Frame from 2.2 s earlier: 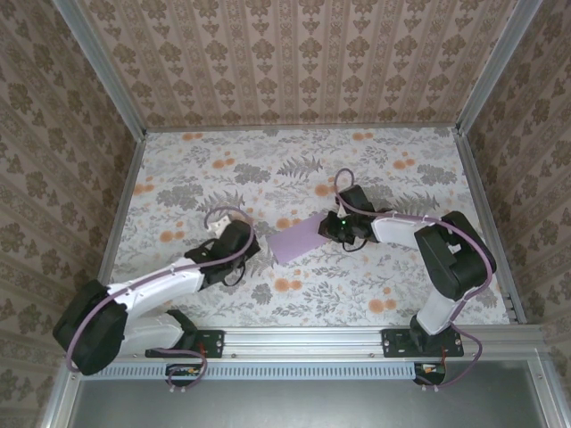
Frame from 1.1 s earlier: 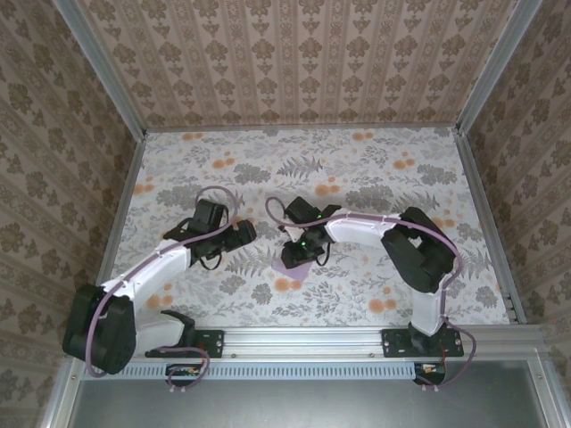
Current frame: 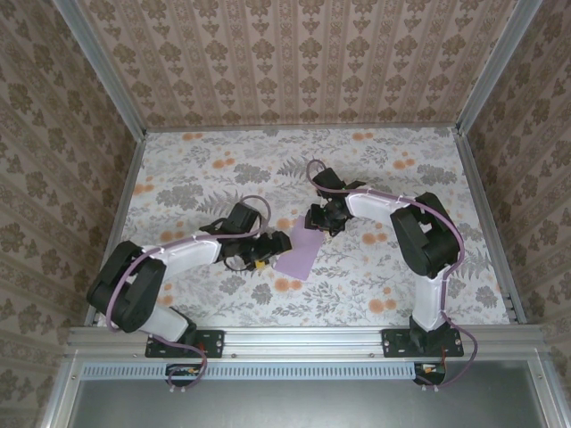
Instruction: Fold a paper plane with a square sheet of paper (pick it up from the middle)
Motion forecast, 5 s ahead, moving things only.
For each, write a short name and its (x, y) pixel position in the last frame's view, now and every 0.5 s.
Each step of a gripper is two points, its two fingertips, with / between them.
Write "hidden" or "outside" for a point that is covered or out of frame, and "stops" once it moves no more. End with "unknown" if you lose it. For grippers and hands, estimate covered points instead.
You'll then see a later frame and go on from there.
purple folded paper sheet: (301, 248) (301, 247) (300, 246) (300, 246) (300, 246) (298, 246) (295, 244) (293, 242) (285, 234) (275, 223) (269, 222)
robot's left gripper: (268, 261)/(289, 249) (274, 264)/(293, 253) (283, 258)/(298, 248) (285, 250)/(299, 243) (287, 247)/(298, 242) (290, 243)/(299, 239) (291, 244)/(293, 243) (287, 244)/(288, 244) (274, 242)/(274, 242) (272, 234)/(272, 234) (258, 214)/(258, 214)
robot's right gripper: (310, 227)/(322, 229) (311, 227)/(322, 229) (311, 228)/(322, 230) (310, 228)/(321, 230) (311, 228)/(321, 230) (311, 228)/(321, 230) (306, 225)/(318, 228) (305, 225)/(315, 228) (297, 232)/(303, 234) (304, 218)/(316, 221) (310, 216)/(327, 219)

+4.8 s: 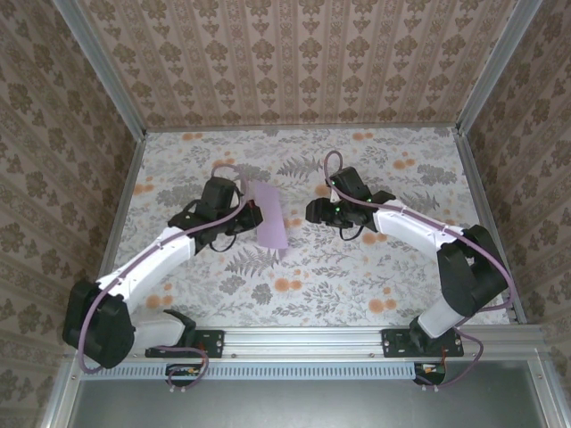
purple folded paper sheet: (269, 217) (270, 231) (272, 245) (273, 248) (273, 248) (274, 247) (275, 246) (289, 236) (289, 236) (285, 242) (285, 243)
robot's left gripper: (260, 216)/(260, 216) (268, 223)/(268, 223) (264, 244)/(264, 244) (261, 248)/(265, 246) (264, 262)/(271, 258) (272, 262)/(280, 258) (275, 259)/(284, 254) (275, 257)/(282, 253) (276, 257)/(281, 254) (281, 251)/(286, 248) (282, 250)/(289, 246)
robot's right gripper: (309, 215)/(325, 219) (310, 216)/(327, 219) (293, 236)/(300, 237) (278, 244)/(283, 245) (279, 247)/(284, 248) (280, 247)/(284, 248) (279, 245)/(286, 247) (284, 239)/(292, 242) (291, 241)/(298, 243) (288, 248)/(295, 250) (289, 250)/(294, 252)

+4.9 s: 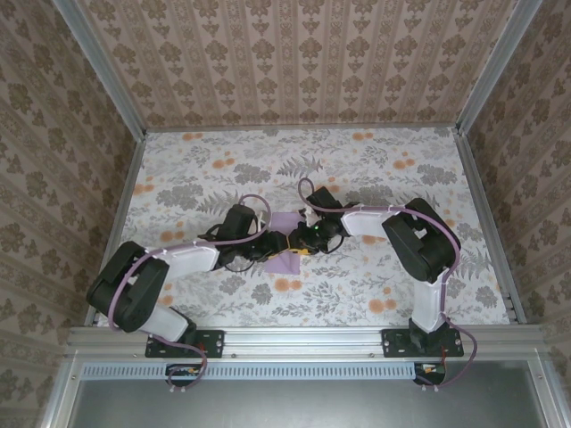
robot's right gripper: (288, 250)/(294, 252) (292, 249)/(295, 251) (296, 249)/(297, 249) (294, 242)/(301, 246) (292, 250)/(297, 253) (296, 248)/(296, 248) (299, 248)/(300, 248) (302, 247)/(302, 247) (301, 243)/(301, 243) stops

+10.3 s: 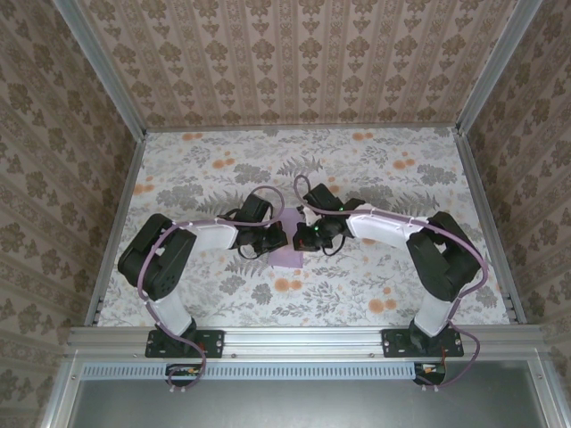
robot's right gripper: (295, 248)/(296, 248) (293, 259)/(294, 259) (292, 257)/(292, 257) (293, 258)/(294, 258) (301, 263)/(301, 264) (308, 258)/(308, 259) (290, 258)/(290, 258) (293, 261)/(294, 261) (305, 266)/(306, 266) (299, 257)/(299, 257) (299, 257)/(300, 257)

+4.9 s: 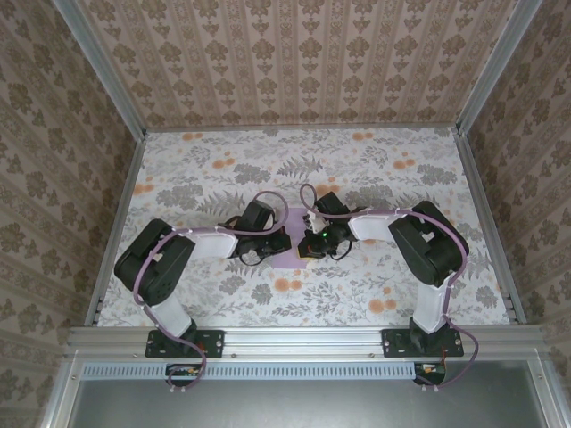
robot's left gripper: (289, 246)/(289, 246) (286, 246)/(286, 246) (267, 236)/(267, 236) (284, 238)/(284, 238) (281, 242)/(281, 242) (280, 242)/(280, 242) (281, 242)/(281, 242) (273, 228)/(283, 224) (249, 239)/(273, 228) (260, 240)/(281, 230) (283, 239)/(294, 233)
robot's right gripper: (299, 257)/(300, 257) (300, 257)/(300, 257) (300, 258)/(301, 258) (300, 257)/(300, 257) (296, 256)/(297, 256) (292, 259)/(293, 259) (305, 267)/(305, 267) (301, 236)/(310, 237) (295, 235)/(302, 237) (302, 234)/(303, 234) (303, 233)/(304, 233)

